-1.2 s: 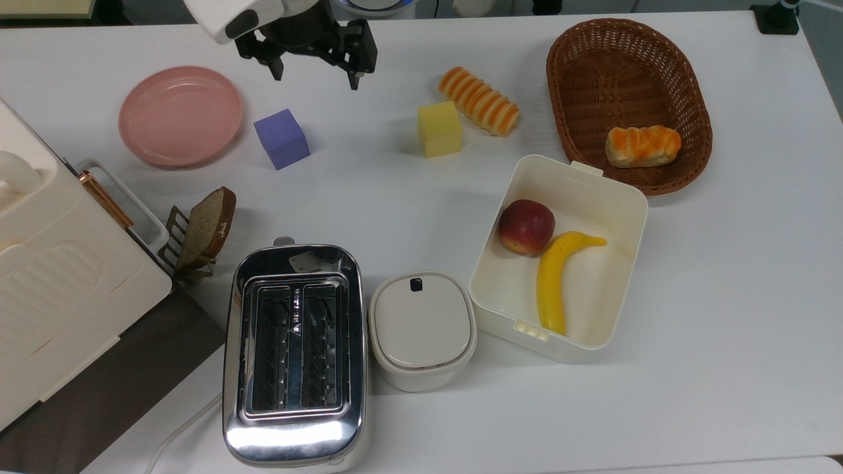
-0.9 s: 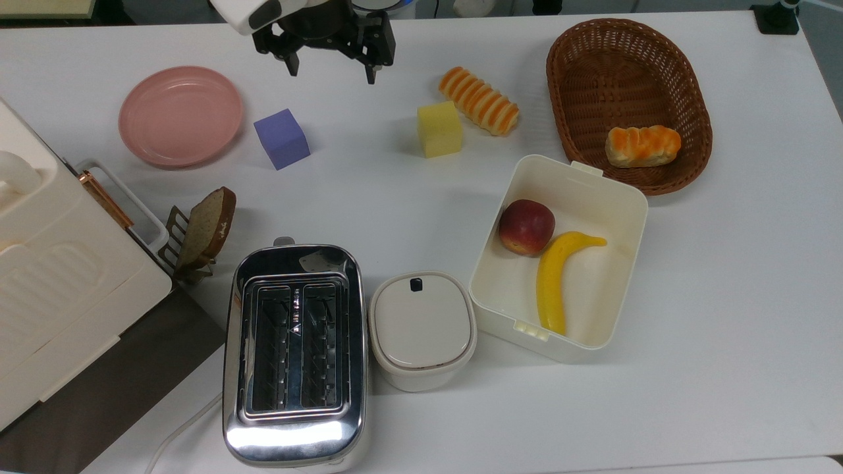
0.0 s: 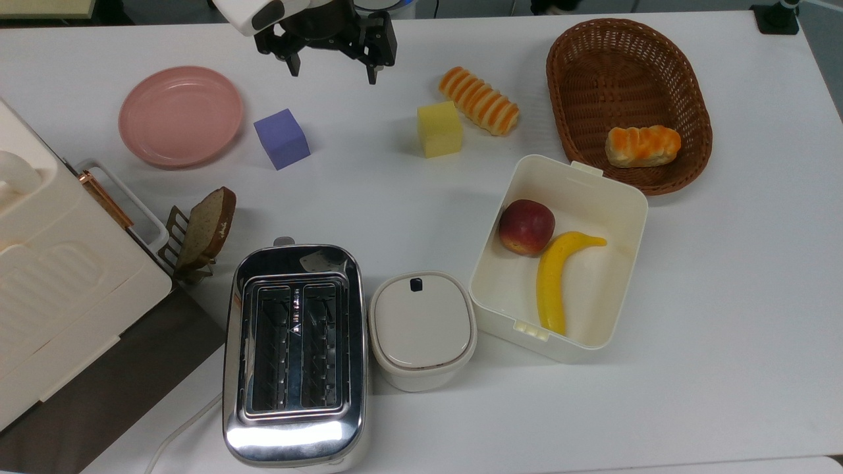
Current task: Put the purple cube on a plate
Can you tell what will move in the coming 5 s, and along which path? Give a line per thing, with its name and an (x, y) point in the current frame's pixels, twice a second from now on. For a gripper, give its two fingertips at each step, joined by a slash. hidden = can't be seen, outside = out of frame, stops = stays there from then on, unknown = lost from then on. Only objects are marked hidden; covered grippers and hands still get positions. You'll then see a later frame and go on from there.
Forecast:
purple cube: (282, 138) (282, 138) (282, 138) (282, 138) (282, 138) (282, 138) (281, 138) (244, 118) (184, 88) (182, 102) (195, 117)
gripper: (298, 69)/(369, 76) (297, 69)/(367, 76) (296, 69)/(366, 76) (285, 68)/(354, 77) (244, 83)/(309, 79) (250, 130)/(305, 116) (260, 137)/(305, 123) (238, 103)/(272, 95) (158, 79)/(188, 71) (151, 87)/(188, 78) (141, 88)/(198, 78)

